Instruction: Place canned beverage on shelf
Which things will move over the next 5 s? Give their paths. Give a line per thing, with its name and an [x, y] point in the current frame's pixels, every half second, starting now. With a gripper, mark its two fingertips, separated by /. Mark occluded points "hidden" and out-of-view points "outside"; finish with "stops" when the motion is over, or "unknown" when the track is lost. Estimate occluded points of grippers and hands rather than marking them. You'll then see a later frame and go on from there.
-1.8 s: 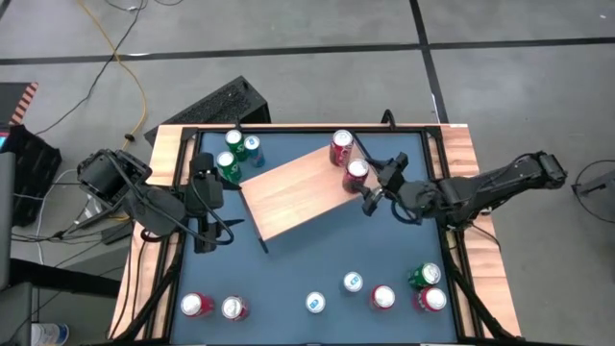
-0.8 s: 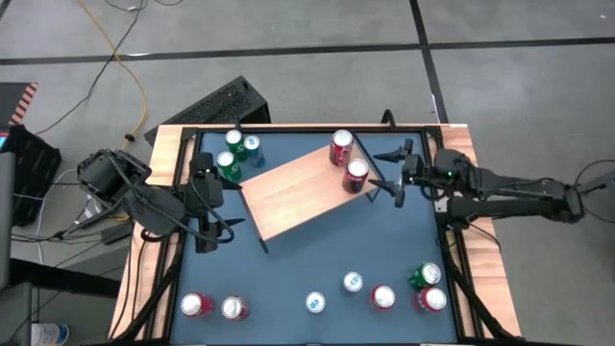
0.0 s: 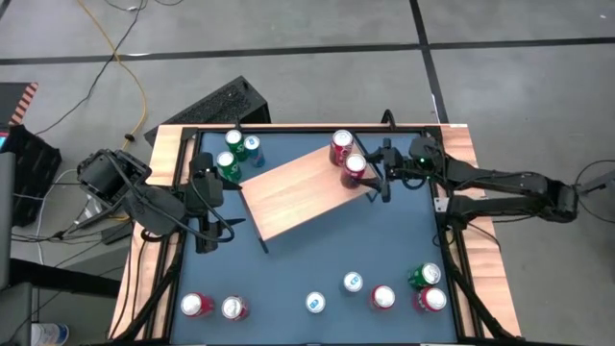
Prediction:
robot's right gripper: [354, 178]/[356, 160] [356, 178]/[361, 165] [359, 175]/[367, 164] [356, 176]/[364, 164] [349, 171]/[358, 160] [347, 173]/[357, 161] [346, 174]/[359, 159] [350, 171]/[363, 154] [367, 184]/[375, 172] [358, 185]/[359, 184] [353, 183]/[353, 182]

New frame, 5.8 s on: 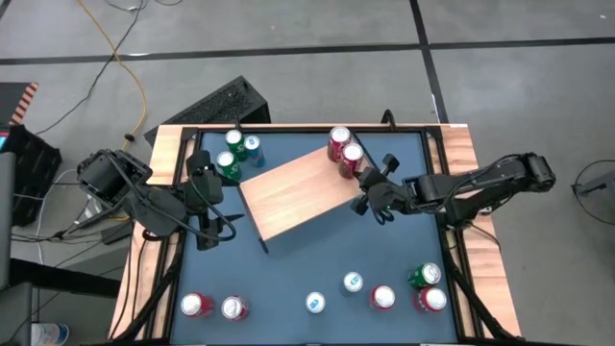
robot's left gripper: [241, 185]/[244, 215] [240, 187]/[244, 216] [244, 190]/[247, 219] [249, 229]/[249, 258] [251, 284]/[253, 312] [244, 282]/[249, 308] [225, 296]/[230, 315] [234, 284]/[237, 306] [233, 290]/[233, 313] [232, 282]/[233, 307] [234, 289]/[236, 314]
robot's right gripper: [353, 172]/[353, 172] [354, 206]/[354, 206] [375, 275]/[373, 257] [367, 276]/[364, 254] [364, 270]/[360, 248] [362, 267]/[359, 245] [356, 257]/[355, 235] [353, 262]/[352, 240] [349, 266]/[348, 244] stops

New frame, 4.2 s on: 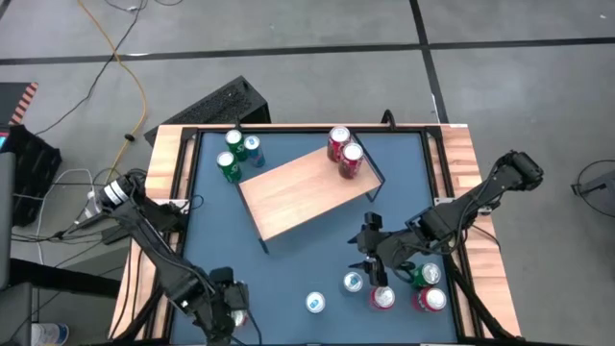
red soda can: [234, 309] [234, 309] [234, 309] [234, 309] [234, 309] [234, 309] hidden hidden [292, 259] [304, 249] [307, 246]
robot's left gripper: [232, 296]/[232, 320] [236, 284]/[238, 309] [233, 296]/[235, 321] [234, 294]/[235, 318] [236, 296]/[236, 321] [231, 295]/[232, 316] [243, 289]/[238, 310] [269, 275]/[258, 294] [296, 249]/[282, 264] [302, 244]/[287, 257] [305, 243]/[290, 255]
robot's right gripper: [349, 266]/[348, 244] [347, 264]/[347, 243] [347, 264]/[346, 243] [345, 263]/[345, 241] [345, 263]/[345, 241] [345, 263]/[345, 241] [344, 264]/[342, 242] [345, 261]/[343, 239] [346, 260]/[342, 236] [334, 250]/[330, 226] [330, 252]/[325, 222]

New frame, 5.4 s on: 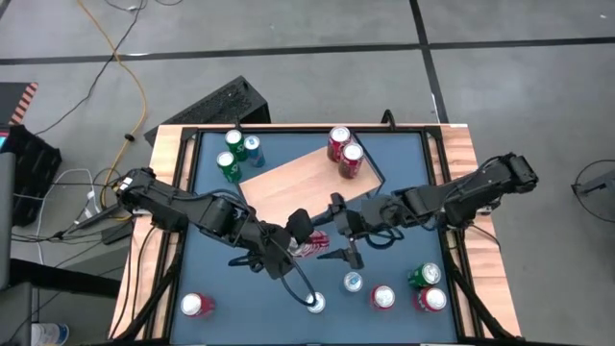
red soda can: [310, 244] [309, 247] [308, 249] [307, 249] [319, 221] [349, 193] [358, 189] [362, 185] [362, 183] [366, 181] [367, 180]
robot's left gripper: [310, 241]/[294, 253] [309, 242]/[294, 254] [310, 243]/[295, 254] [317, 229]/[301, 251] [303, 226]/[296, 250] [299, 223]/[296, 251] [296, 221]/[295, 250] stops
robot's right gripper: [318, 258]/[311, 228] [310, 264]/[302, 236] [309, 260]/[303, 240] [309, 258]/[303, 240] [322, 228]/[321, 209] [346, 202]/[350, 185] [353, 197]/[358, 182] [360, 191]/[366, 176] [360, 190]/[365, 175] [371, 185]/[375, 170] [364, 186]/[368, 172]

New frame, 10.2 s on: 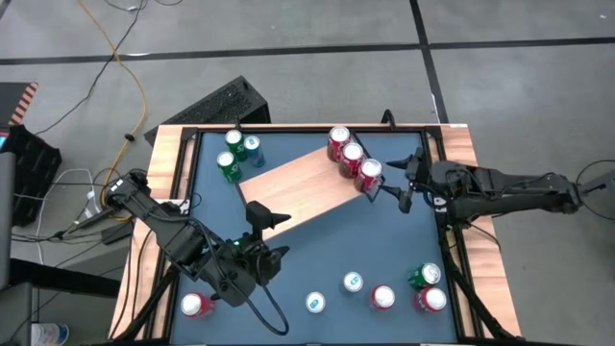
light blue can: [254, 151] [254, 151] [254, 151] [254, 151] [254, 151] [254, 151] [254, 151] [254, 151] [253, 150] [260, 139] [267, 128]
robot's left gripper: [293, 216]/[291, 245] [287, 218]/[286, 249] [276, 221]/[278, 252] [243, 148]/[258, 176] [248, 122]/[257, 149] [250, 112]/[257, 135] [249, 119]/[256, 141] [249, 128]/[255, 149] [249, 136]/[253, 147] [254, 134]/[258, 146] [259, 117]/[266, 129]
robot's right gripper: [379, 184]/[386, 164] [385, 182]/[390, 170] [405, 186]/[406, 183] [399, 197]/[399, 193] [389, 204]/[389, 200] [393, 213]/[393, 209] stops

